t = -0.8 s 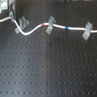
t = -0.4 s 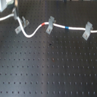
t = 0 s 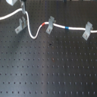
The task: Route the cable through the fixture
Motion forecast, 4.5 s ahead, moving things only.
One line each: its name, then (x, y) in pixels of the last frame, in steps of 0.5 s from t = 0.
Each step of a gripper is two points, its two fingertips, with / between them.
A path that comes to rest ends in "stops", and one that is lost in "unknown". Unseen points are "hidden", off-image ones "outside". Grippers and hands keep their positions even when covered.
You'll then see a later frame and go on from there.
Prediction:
white cable with red and blue bands: (39, 30) (39, 27) (40, 25) (41, 24) (42, 23) (42, 24) (42, 24) (42, 25) (41, 26) (40, 27)
robot gripper: (24, 14)/(25, 13) (19, 12)/(21, 11) (18, 12)/(20, 11) (19, 12)/(20, 11) (17, 12)/(19, 11) (17, 14)/(19, 13) (17, 16)/(19, 15) (17, 15)/(19, 14) (17, 13)/(19, 12) (17, 11)/(18, 10)

